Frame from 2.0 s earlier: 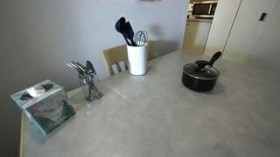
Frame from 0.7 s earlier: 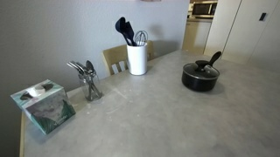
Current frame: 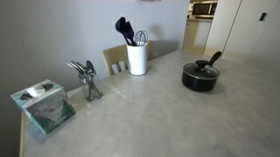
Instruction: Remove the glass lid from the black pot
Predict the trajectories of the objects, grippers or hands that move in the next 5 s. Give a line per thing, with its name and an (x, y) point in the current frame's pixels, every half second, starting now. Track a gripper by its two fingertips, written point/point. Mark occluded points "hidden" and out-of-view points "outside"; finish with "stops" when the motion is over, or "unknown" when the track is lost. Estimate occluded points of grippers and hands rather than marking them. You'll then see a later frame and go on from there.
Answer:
gripper: outside outside outside outside outside outside (254, 6)/(249, 8) (243, 18)/(238, 20) (246, 28)/(252, 31) (246, 33)/(258, 36) (230, 38)/(238, 44)

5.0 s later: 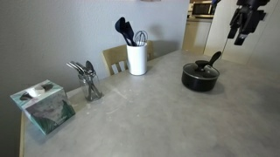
glass lid with black knob: (201, 70) (201, 70) (201, 70) (201, 70) (201, 70) (201, 70) (201, 70) (201, 66) (199, 61) (186, 66) (167, 84)
gripper: (230, 38)/(238, 44) (207, 52)/(215, 59) (199, 49)/(208, 55) (201, 54)/(208, 61) (203, 58)/(209, 65) (203, 62)/(208, 68) (204, 64)/(206, 68) (204, 60)/(204, 63) (204, 52)/(203, 55) (192, 55)/(191, 59) (167, 76)/(163, 81)

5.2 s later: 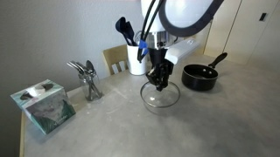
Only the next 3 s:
glass lid with black knob: (160, 94) (156, 97) stops
gripper: (164, 85)/(159, 90) (160, 90)/(154, 93) (159, 91)/(153, 94) (160, 90)/(151, 94) (160, 82)/(145, 89) (163, 63)/(147, 70) unknown

